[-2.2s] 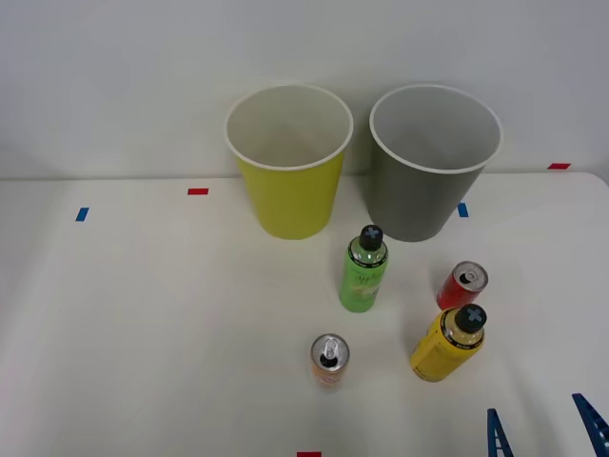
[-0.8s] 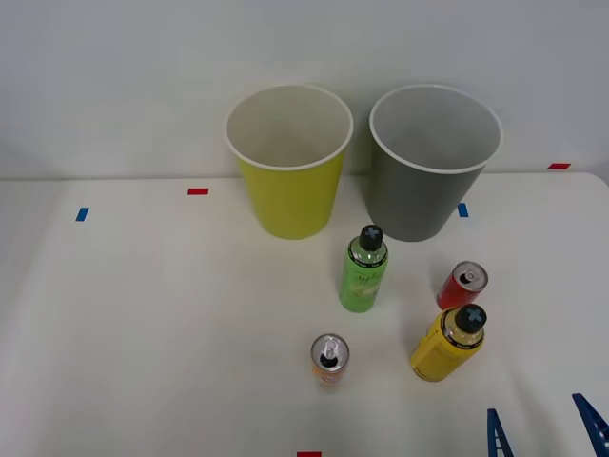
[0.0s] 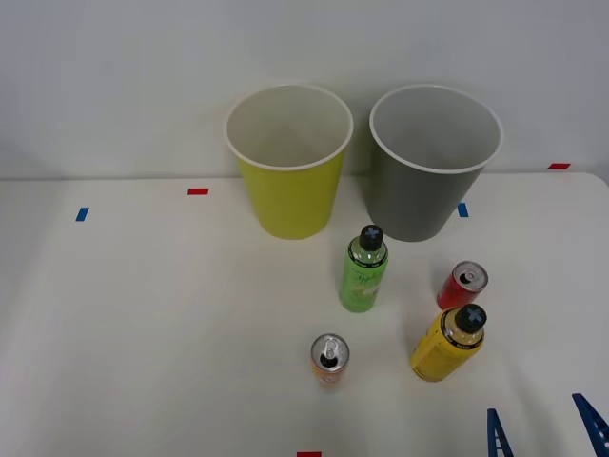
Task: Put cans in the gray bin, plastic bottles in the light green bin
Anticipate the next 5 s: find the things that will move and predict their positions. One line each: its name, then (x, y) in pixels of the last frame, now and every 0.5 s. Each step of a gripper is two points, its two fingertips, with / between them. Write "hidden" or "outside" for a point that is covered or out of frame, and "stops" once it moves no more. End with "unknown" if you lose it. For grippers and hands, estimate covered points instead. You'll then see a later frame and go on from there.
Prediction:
robot's right gripper: (496, 417)/(574, 403) (496, 417)/(574, 403) (496, 417)/(574, 403) (495, 420)/(570, 410) (476, 416)/(547, 396) (446, 384)/(519, 369) (424, 357)/(492, 341) (414, 340)/(479, 326) (417, 326)/(482, 311) (420, 327)/(484, 312) (422, 323)/(482, 309)

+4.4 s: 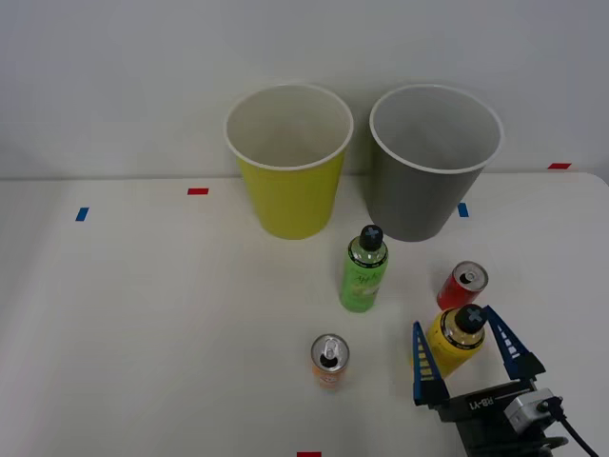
yellow plastic bottle: (449, 344) (457, 349) (465, 354) (473, 357) (480, 321) (482, 259) (446, 165) (381, 88) (317, 49) (290, 35) (286, 34)
robot's right gripper: (420, 328)/(485, 314) (419, 323)/(484, 308) (445, 320)/(464, 315) (461, 332)/(475, 329) (479, 321)/(495, 318) (474, 226)/(489, 225) (427, 134)/(442, 133) (366, 42)/(381, 43) (301, 13)/(315, 15) (270, 4)/(285, 5) (270, 8)/(290, 7)

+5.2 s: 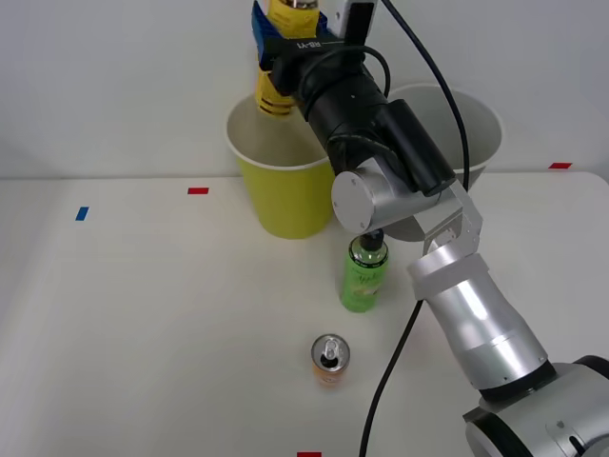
yellow plastic bottle: (287, 36) (286, 159) (292, 171) (299, 176) stops
robot's right gripper: (260, 8)/(301, 7) (245, 7)/(312, 6) (249, 5)/(316, 3) outside (311, 29)/(380, 18) (394, 123)/(461, 110) (465, 209)/(537, 202) (500, 272)/(575, 273) (515, 331)/(596, 342) (538, 365)/outside (531, 371)/(606, 400)

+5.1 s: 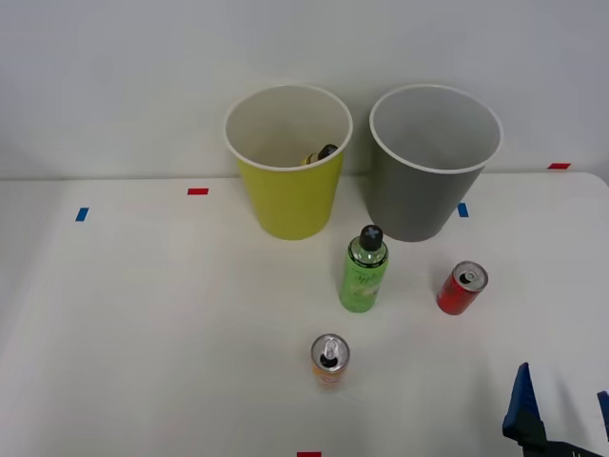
robot's right gripper: (529, 371)/(602, 399) (513, 379)/(580, 388) (513, 386)/(577, 387) (497, 395)/(562, 379) (500, 391)/(564, 376) (492, 402)/(559, 378) (500, 429)/(570, 406) (524, 428)/outside (530, 433)/outside (523, 428)/(607, 427) (506, 424)/(588, 418)

